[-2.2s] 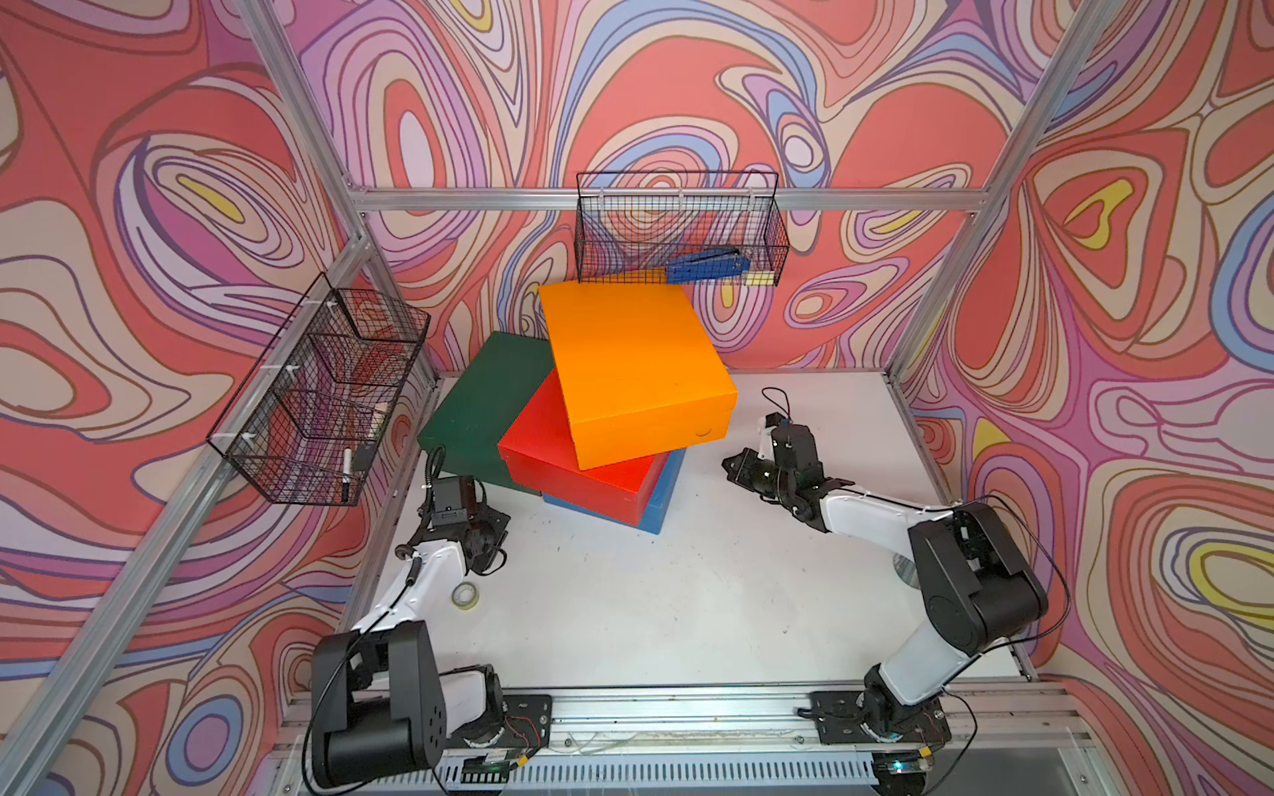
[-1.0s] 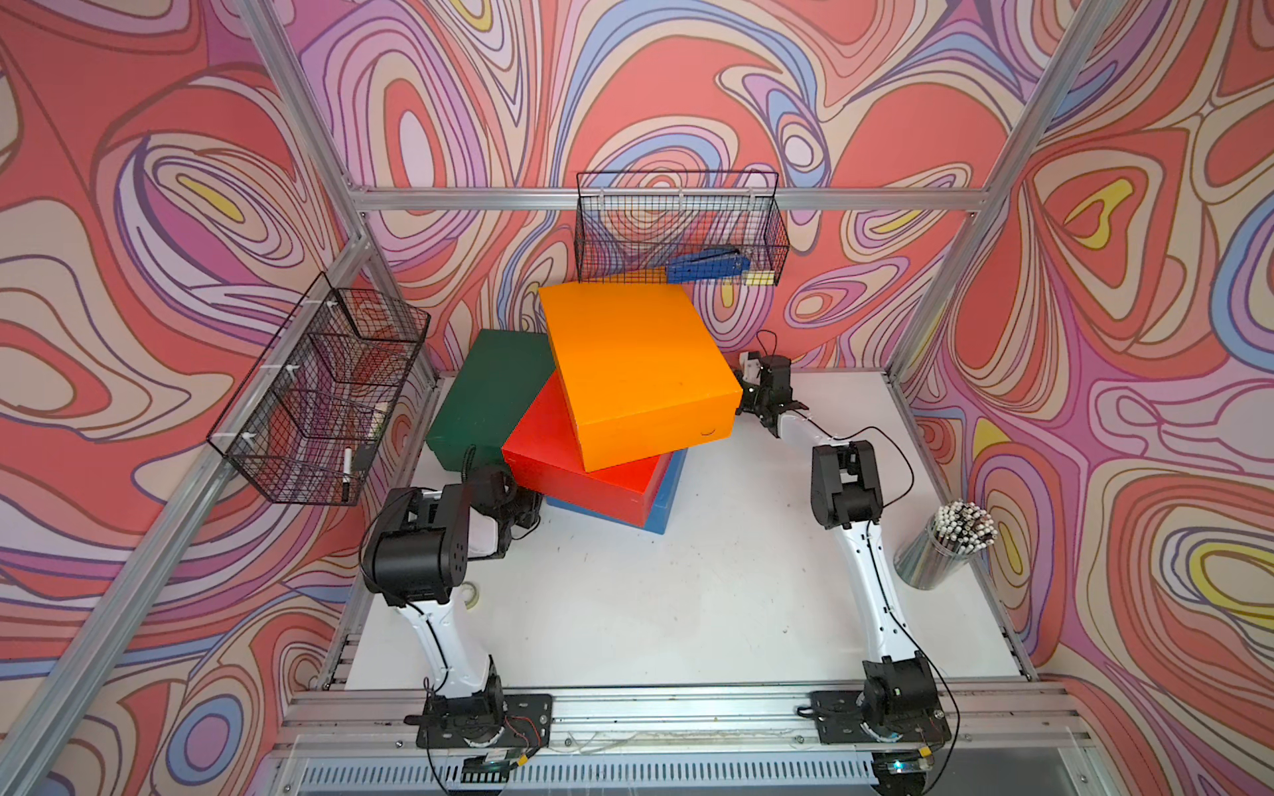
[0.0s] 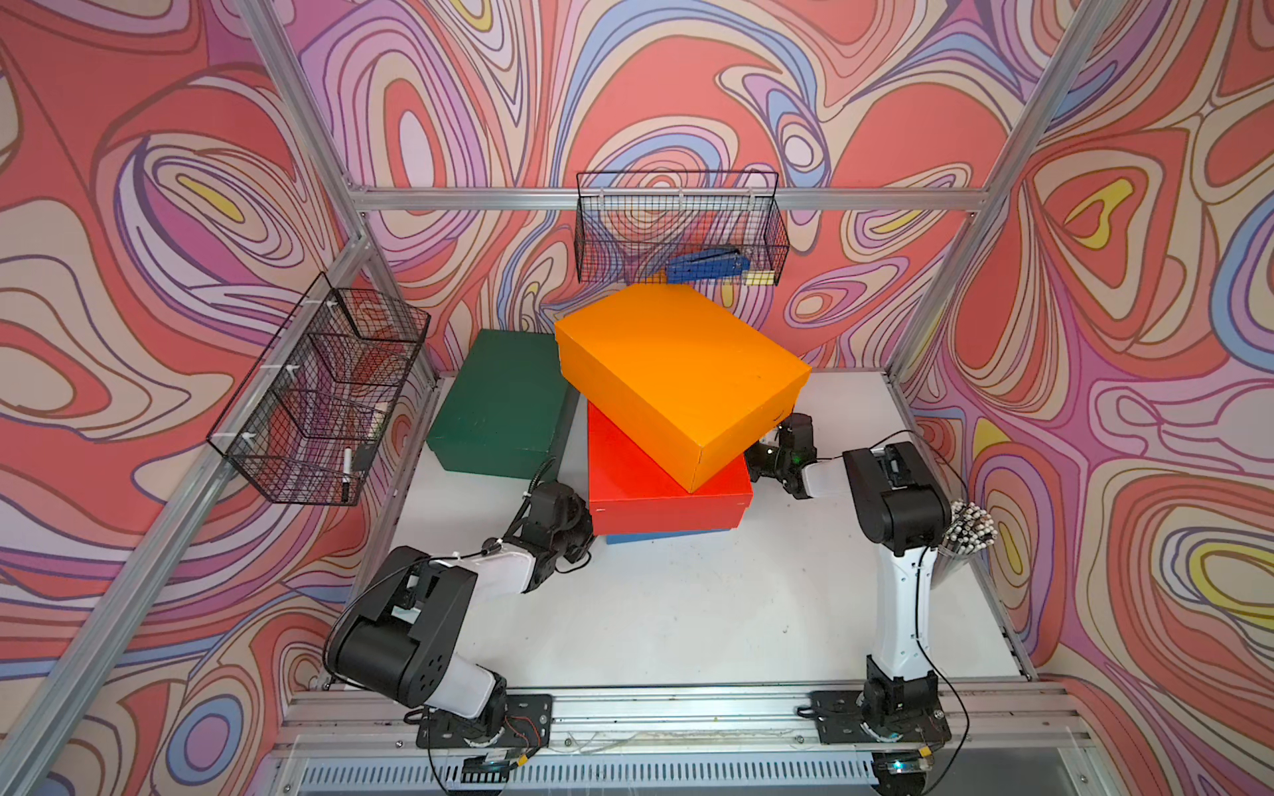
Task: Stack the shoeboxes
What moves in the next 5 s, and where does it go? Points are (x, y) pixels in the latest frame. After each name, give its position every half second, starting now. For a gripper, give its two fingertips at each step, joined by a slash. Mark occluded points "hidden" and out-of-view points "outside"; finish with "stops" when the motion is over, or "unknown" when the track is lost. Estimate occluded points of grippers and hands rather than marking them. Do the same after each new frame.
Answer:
orange shoebox: (679, 382) (683, 384) (688, 396) (693, 418) (693, 418) (693, 418) (686, 423) stops
red shoebox: (663, 454) (673, 464) (678, 477) (681, 501) stops
robot's left gripper: (601, 519)/(601, 519) (610, 539)/(610, 539) (609, 548)/(609, 548) (603, 570)/(603, 570) (550, 524)/(550, 524) (573, 470)/(573, 470) (588, 440)/(588, 440) (585, 437)/(585, 437) (577, 439)/(577, 439) (567, 423)/(567, 423) (588, 416)/(588, 416)
robot's right gripper: (715, 447)/(715, 447) (727, 473)/(728, 474) (732, 497)/(732, 498) (746, 528)/(746, 529) (808, 489)/(808, 490) (826, 401)/(827, 402) (800, 427)/(801, 428) (792, 465)/(792, 466) (781, 491)/(781, 492) (776, 477)/(777, 477) (771, 459)/(772, 460)

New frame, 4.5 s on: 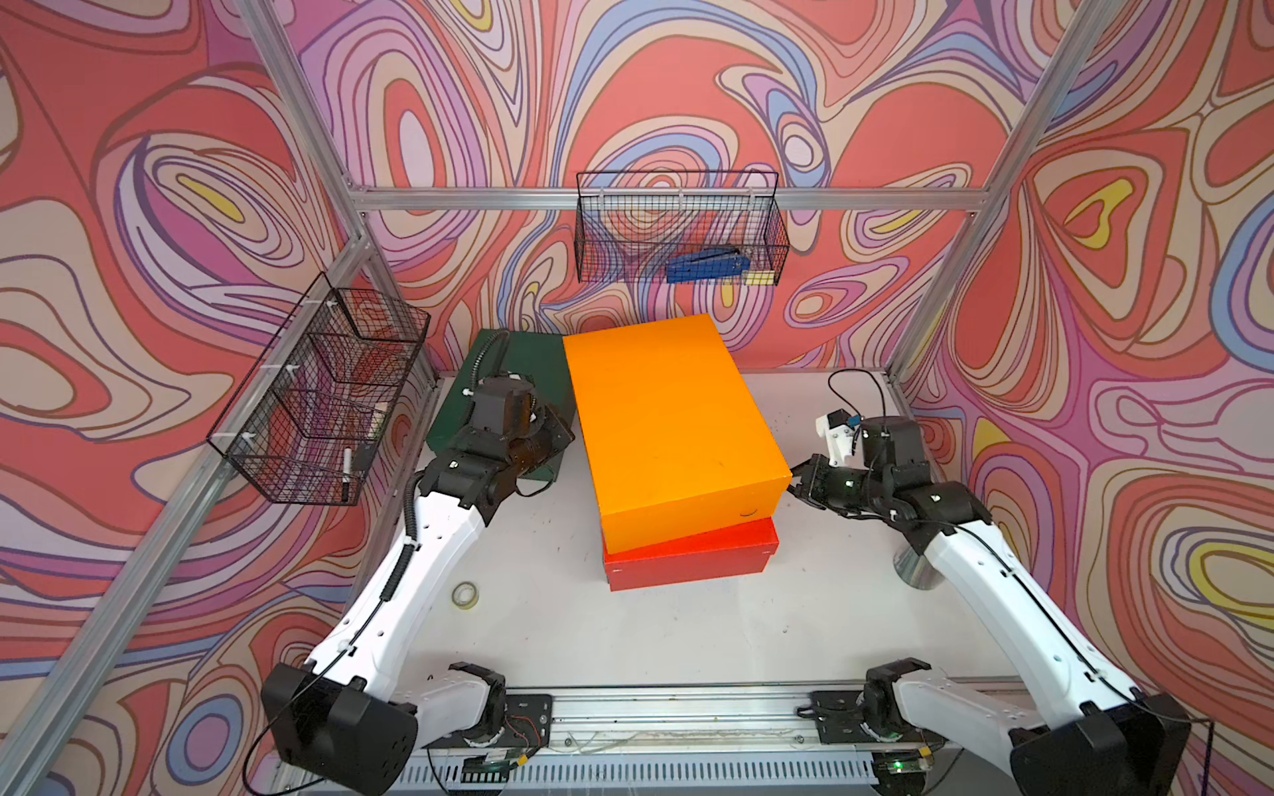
orange shoebox: (675, 432) (684, 429) (687, 430) (687, 432) (687, 432) (707, 429) (756, 417) (778, 413) (784, 412) (792, 412) (798, 412)
red shoebox: (681, 501) (681, 501) (681, 501) (681, 501) (681, 501) (701, 498) (745, 483) (767, 475) (772, 474) stops
blue shoebox: hidden hidden hidden hidden hidden (693, 503) (729, 487) (750, 478) (757, 476) stops
robot's left gripper: (566, 424)/(566, 424) (588, 417)/(588, 417) (589, 405)/(589, 405) (570, 437)/(570, 437) (577, 500)/(577, 500) (605, 495)/(605, 495) (653, 479)/(653, 479) (685, 454)/(685, 454) (672, 469)/(672, 469) (686, 498)/(686, 498) (643, 484)/(643, 484)
robot's right gripper: (777, 478)/(778, 478) (771, 460)/(772, 461) (762, 459)/(763, 460) (775, 467)/(776, 467) (789, 466)/(790, 467) (803, 408)/(809, 412) (788, 352)/(793, 355) (681, 371)/(687, 372) (614, 405)/(620, 402) (605, 413)/(613, 410) (546, 456)/(557, 450)

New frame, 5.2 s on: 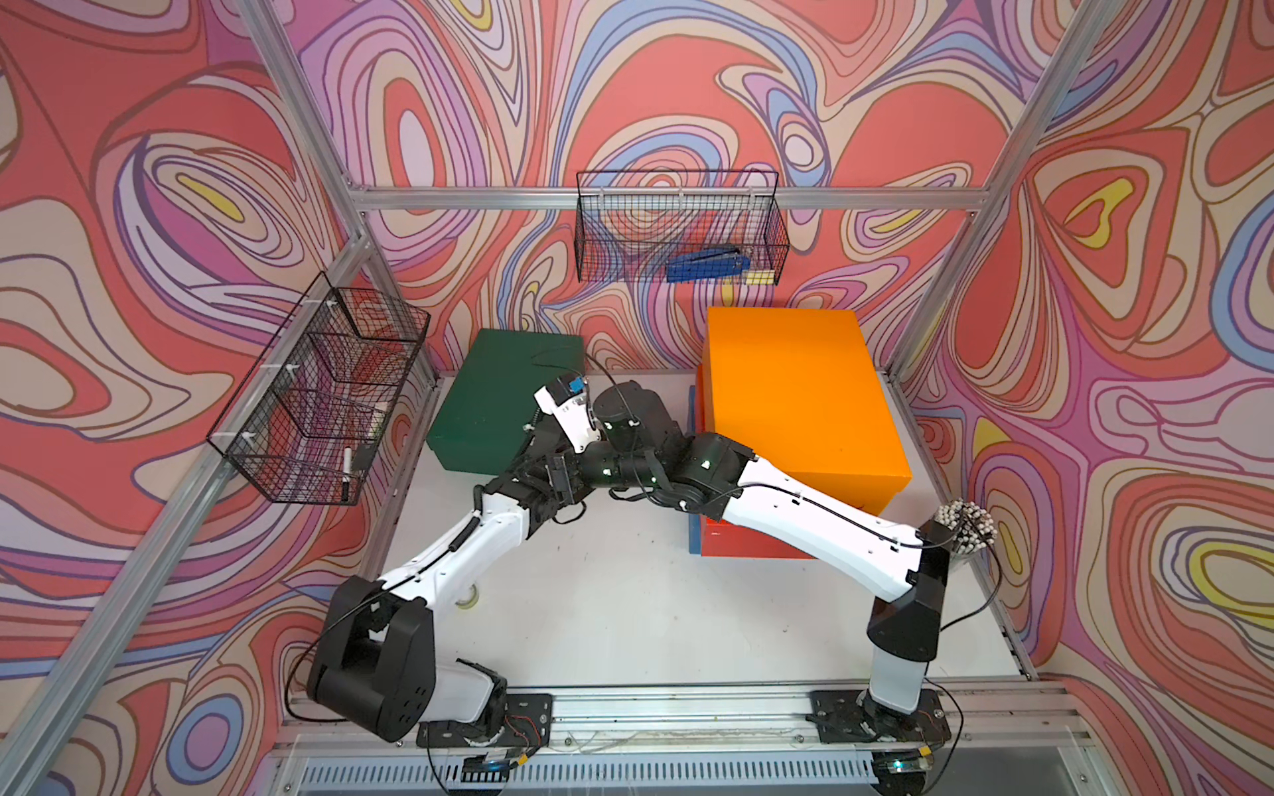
robot's left gripper: (589, 469)/(592, 467) (503, 502)/(537, 476) (475, 478)/(508, 448) (462, 425)/(503, 398) (460, 408)/(503, 387) (437, 404)/(481, 381) (441, 404)/(484, 381) (443, 401)/(486, 380) (443, 392)/(487, 374) (437, 393)/(481, 378) (442, 400)/(483, 385)
robot's right gripper: (522, 471)/(539, 461) (502, 465)/(522, 454) (554, 404)/(573, 401) (531, 411)/(552, 409) (545, 407)/(568, 402) (510, 438)/(536, 423) (527, 496)/(528, 495) (556, 508)/(557, 507) (591, 476)/(593, 475) (581, 461)/(582, 461) (583, 459)/(584, 458)

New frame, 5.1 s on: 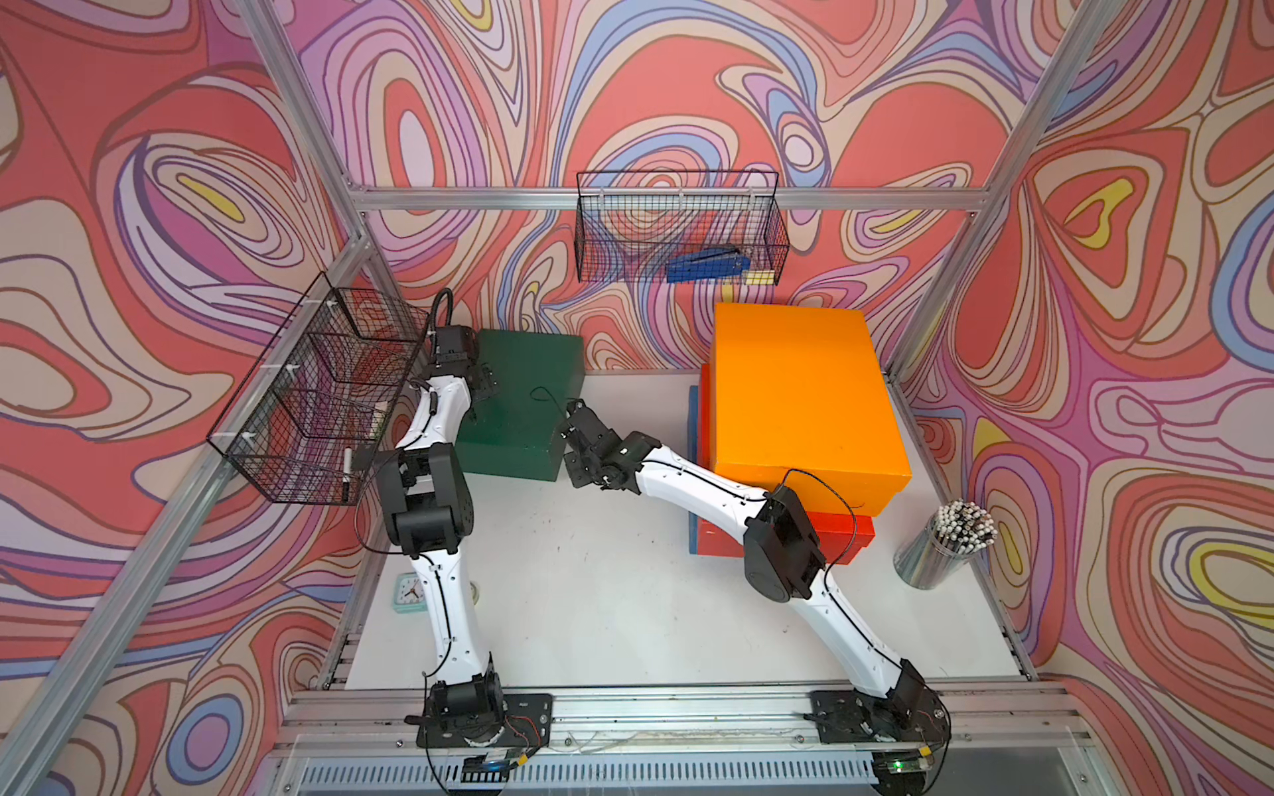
green shoebox: (516, 404) (533, 419) (550, 435) (548, 454) (544, 473) (545, 469) (547, 460) (540, 462) (532, 459) (531, 437) (536, 398)
robot's left gripper: (444, 401)/(484, 385) (485, 410)/(524, 392) (479, 448)/(519, 425) (481, 490)/(519, 462) (465, 524)/(507, 492) (472, 514)/(507, 479) (489, 499)/(519, 466) (484, 498)/(512, 468) (471, 501)/(501, 470) (465, 482)/(497, 451) (466, 444)/(502, 414)
robot's right gripper: (584, 458)/(585, 458) (597, 460)/(598, 459) (594, 449)/(601, 447) (571, 485)/(589, 479) (565, 481)/(609, 468) (573, 467)/(620, 460) (568, 460)/(612, 462) (566, 461)/(601, 464) (562, 458)/(595, 459) (567, 440)/(597, 440) (580, 408)/(611, 409)

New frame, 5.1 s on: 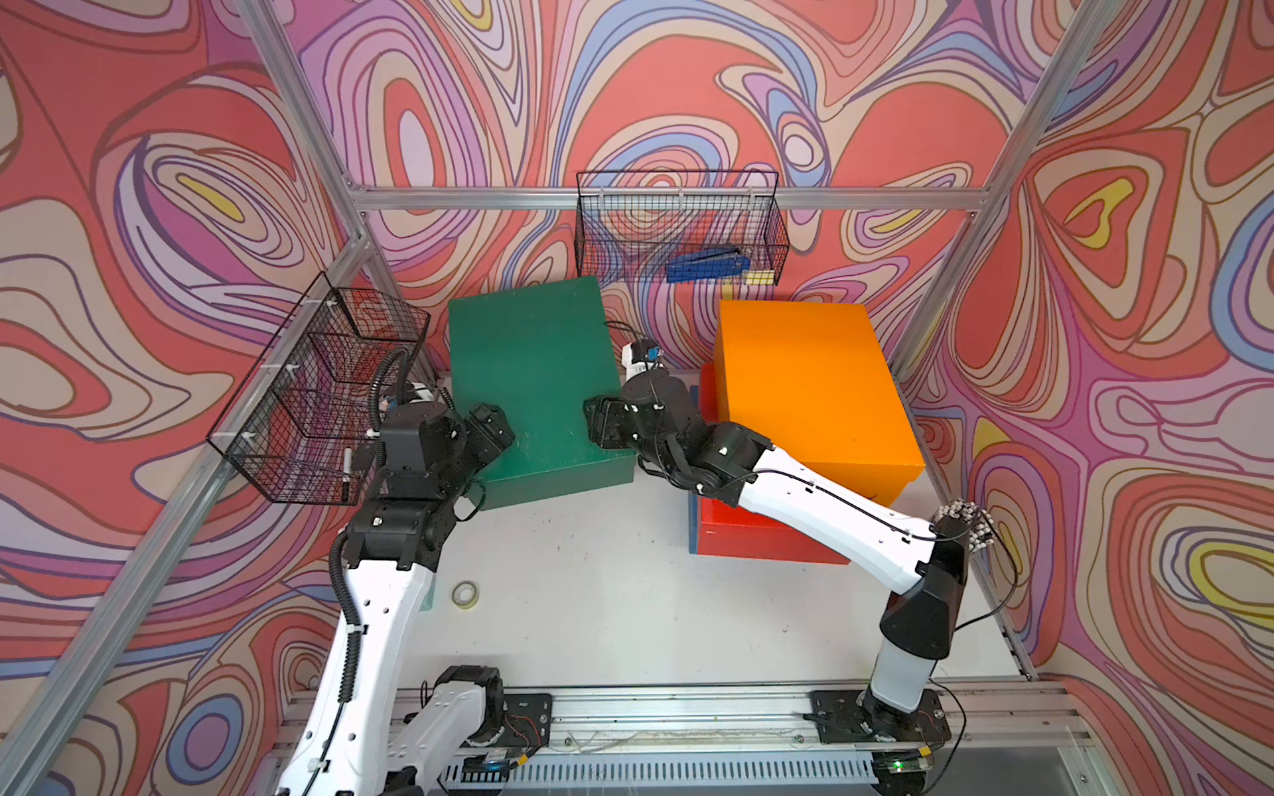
green shoebox: (538, 392) (545, 375) (580, 348) (645, 324) (720, 319) (765, 339) (792, 353) (783, 346) (778, 333) (795, 336) (811, 336)
robot's left gripper: (466, 441)/(503, 411) (465, 434)/(507, 405) (494, 402)/(541, 378) (545, 365)/(596, 346) (603, 335)/(658, 321) (683, 336)/(739, 326) (685, 338)/(741, 330) (685, 324)/(747, 311) (695, 317)/(762, 303) (704, 322)/(772, 310) (719, 329)/(787, 319)
robot's right gripper: (582, 406)/(614, 407) (592, 403)/(628, 403) (628, 386)/(666, 387) (684, 370)/(724, 374) (754, 361)/(793, 368) (845, 361)/(882, 375) (848, 358)/(883, 373) (855, 349)/(888, 367) (861, 335)/(899, 360) (874, 329)/(915, 356) (894, 325)/(939, 354)

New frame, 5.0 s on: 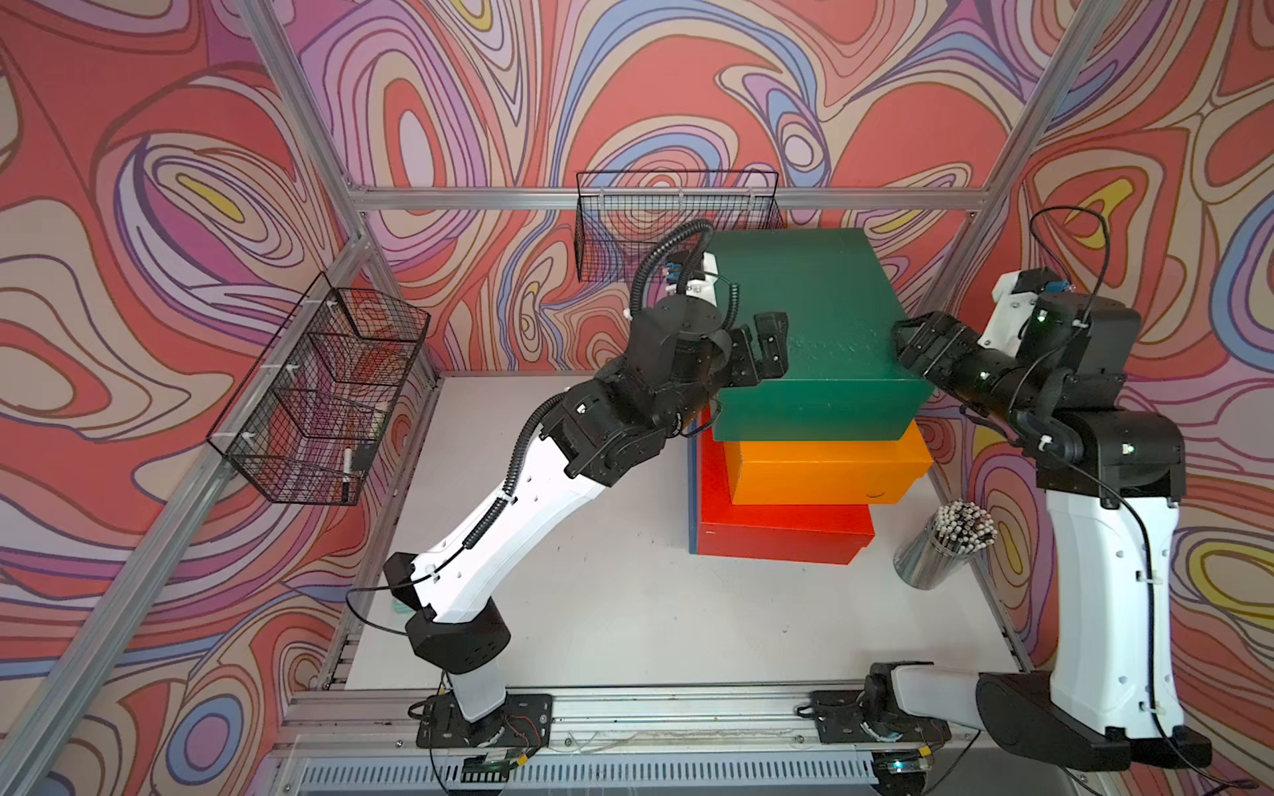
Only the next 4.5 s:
orange shoebox: (816, 406) (816, 406) (816, 406) (816, 406) (816, 406) (815, 406) (805, 406) (782, 406) (742, 405) (711, 404)
red shoebox: (778, 474) (778, 474) (778, 474) (778, 474) (778, 474) (778, 474) (773, 474) (755, 473) (718, 472) (689, 472)
green shoebox: (812, 336) (814, 336) (816, 336) (818, 336) (818, 336) (817, 336) (809, 336) (785, 336) (737, 336) (699, 336)
robot's left gripper: (720, 330)/(788, 320) (718, 349)/(780, 341) (688, 327)/(749, 315) (632, 347)/(674, 334) (619, 378)/(619, 378) (634, 403)/(634, 403) (649, 419)/(649, 419) (657, 430)/(657, 430) (642, 458)/(642, 458) (602, 465)/(602, 465)
robot's right gripper: (894, 326)/(940, 356) (910, 331)/(955, 361) (938, 331)/(983, 362) (965, 379)/(971, 385) (922, 415)/(923, 416) (890, 436)/(891, 436) (847, 448)/(848, 449) (808, 457)/(809, 458) (778, 460)/(779, 461) (738, 451)/(739, 452)

